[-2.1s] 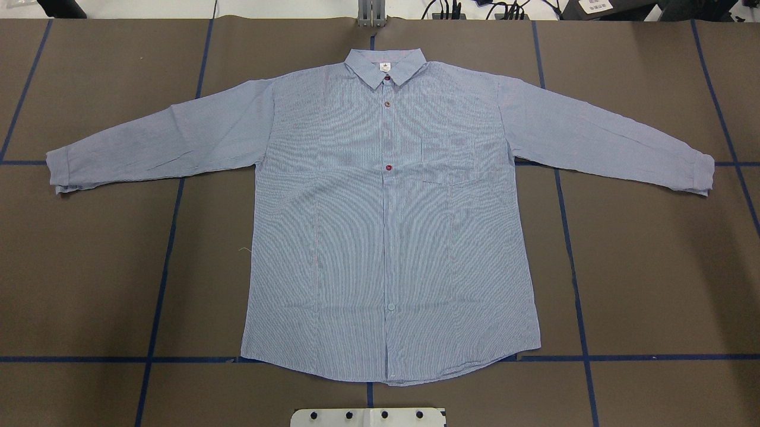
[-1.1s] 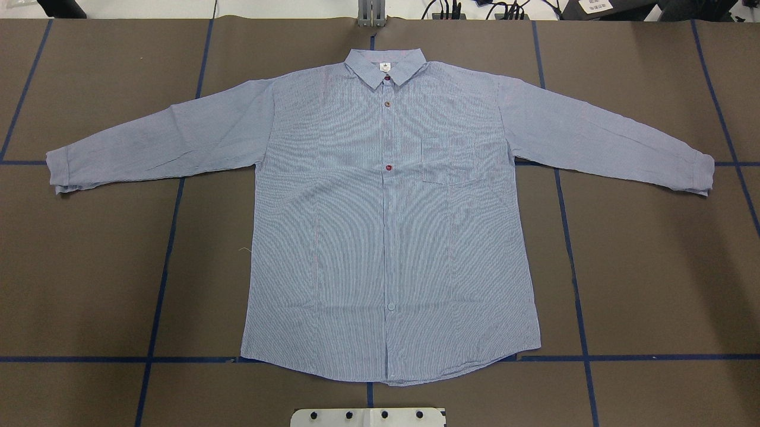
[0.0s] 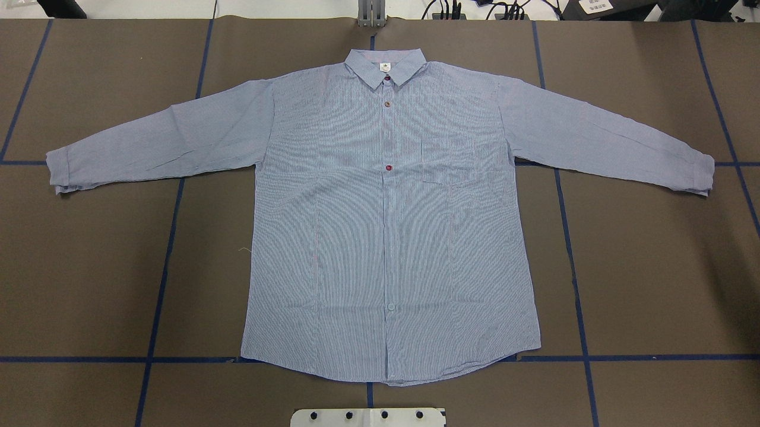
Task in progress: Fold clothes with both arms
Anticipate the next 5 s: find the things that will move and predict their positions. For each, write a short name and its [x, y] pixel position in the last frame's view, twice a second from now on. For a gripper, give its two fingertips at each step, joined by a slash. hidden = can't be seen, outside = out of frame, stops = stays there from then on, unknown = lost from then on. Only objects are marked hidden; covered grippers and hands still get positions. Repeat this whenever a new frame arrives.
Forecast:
robot's right gripper: outside [728, 150]/outside [720, 148]/[744, 146] [699, 147]/[723, 145] [696, 150]/[718, 148] [698, 154]/[720, 152] [698, 155]/[718, 154] [697, 157]/[716, 156] [697, 160]/[716, 159] [694, 161]/[712, 160] [694, 152]/[694, 152]

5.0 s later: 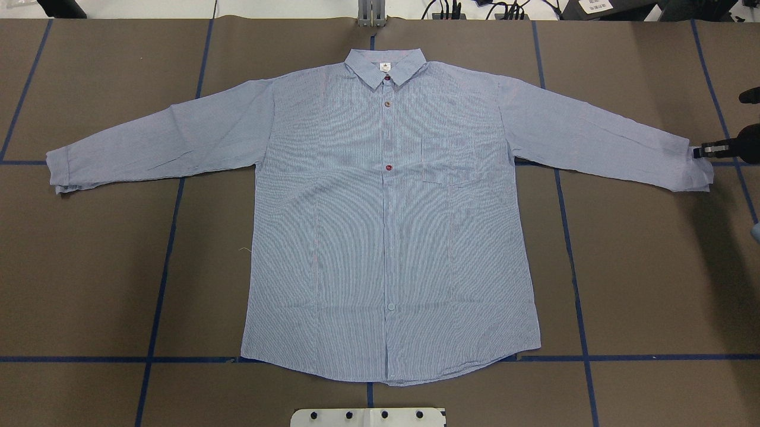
light blue striped shirt: [387, 205] [384, 205] [372, 207] [365, 210] stops
robot's left gripper: outside outside outside outside outside outside outside outside outside/[8, 129] [15, 144]/[52, 151] [38, 173]/[71, 172]
robot's right gripper: [696, 154]/[696, 154] [650, 116]/[650, 116] [515, 81]/[516, 81] [400, 56]/[401, 56] [357, 73]/[358, 73] [327, 88]/[328, 89] [281, 78]/[306, 87] [281, 38]/[330, 54] [396, 35]/[450, 46] [546, 55]/[602, 56] [643, 72]/[699, 67]

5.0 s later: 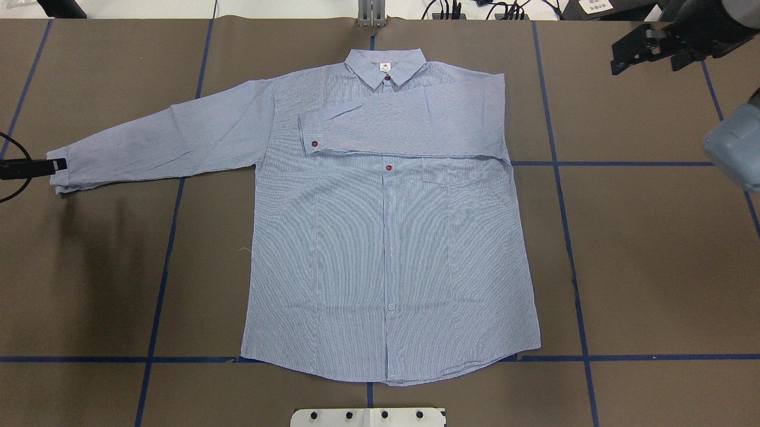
light blue striped shirt: [362, 211] [362, 211] [362, 211] [362, 211] [362, 211] [362, 211] [362, 211] [372, 214] [379, 216] [384, 219] [388, 222]
robot's left gripper: [37, 171]/[70, 171] [57, 172]/[83, 171] [60, 175]/[85, 175] [55, 185]/[80, 186] [63, 184]/[79, 185] [72, 179]/[73, 179] [63, 142]/[63, 142] [148, 90]/[149, 90] [318, 107]/[319, 107] [392, 111]/[393, 110] [422, 129]/[422, 129]

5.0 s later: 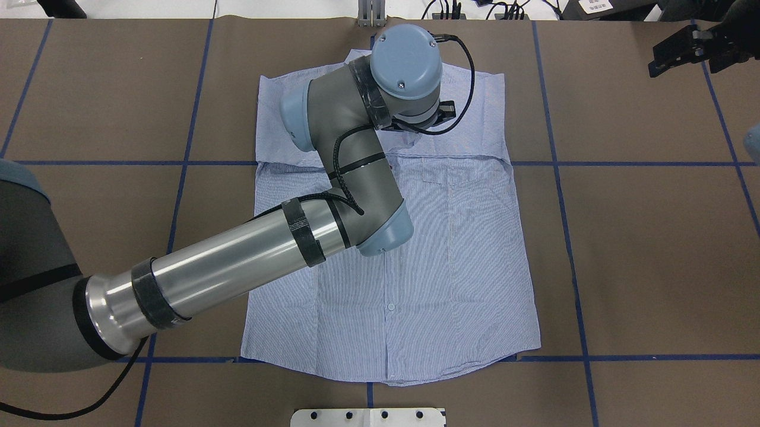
robot's left gripper: [419, 127]/[420, 127] [437, 141]/[438, 141] [464, 160]/[487, 158] [458, 167]/[508, 165] [365, 190]/[415, 196] [237, 226]/[286, 237] [195, 281]/[241, 285] [211, 312]/[253, 314] [229, 333]/[262, 336] [232, 344]/[264, 347] [237, 351]/[267, 355]
robot's right gripper: [652, 72]/[709, 67] [653, 73]/[709, 68] [653, 73]/[709, 69] [617, 84]/[672, 86] [544, 152]/[597, 160] [520, 260]/[573, 269] [518, 305]/[571, 314] [529, 313]/[580, 321] stops

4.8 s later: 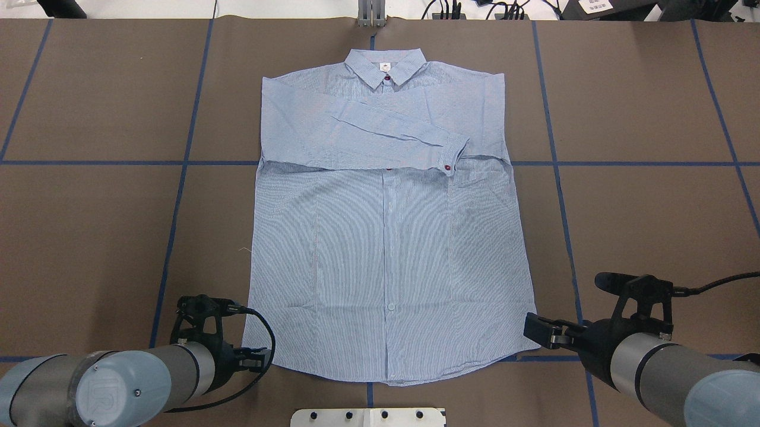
robot's left gripper: [234, 349]/[265, 352] [242, 353]/[271, 356] [252, 351]/[267, 353] [261, 349]/[262, 349] [262, 349]/[263, 349] [262, 346]/[264, 346] stops
robot's right gripper: [528, 319]/[580, 326] [529, 320]/[580, 326] [529, 319]/[580, 326] [528, 323]/[579, 330] [534, 331]/[581, 338] [535, 336]/[571, 341] [529, 337]/[548, 340] [521, 336]/[540, 338] [516, 331]/[535, 333] stops

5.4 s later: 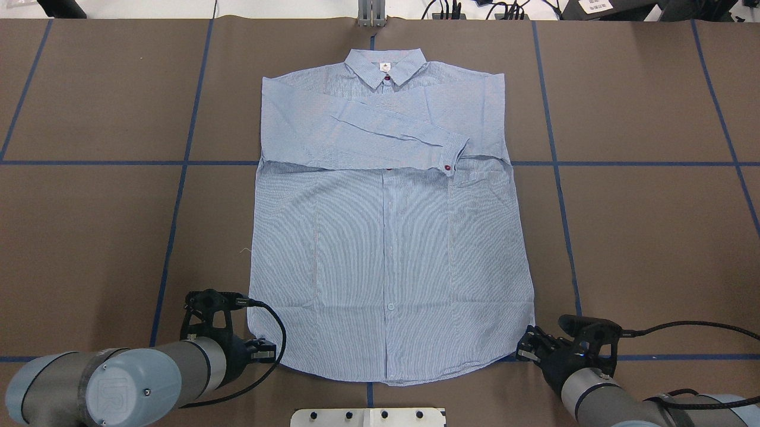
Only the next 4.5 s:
light blue striped shirt: [389, 222] [389, 222] [390, 230] [386, 266] [381, 230] [380, 190] [380, 184] [380, 177] [381, 166] [378, 174]
robot's left gripper: [262, 343]/[263, 343] [264, 342]/[265, 342] [262, 348]/[263, 349] [203, 354]/[205, 354] [250, 236]/[252, 236] [239, 127]/[240, 127] [270, 100]/[271, 100] [268, 98]/[269, 98] [261, 90]/[262, 90] [252, 94]/[267, 97]
robot's right gripper: [526, 329]/[534, 330] [529, 329]/[530, 329] [545, 330]/[545, 330] [584, 331]/[585, 331] [547, 238]/[548, 238] [532, 132]/[533, 132] [501, 106]/[501, 106] [502, 103]/[503, 103] [514, 105]/[515, 105] [501, 99]/[525, 102]

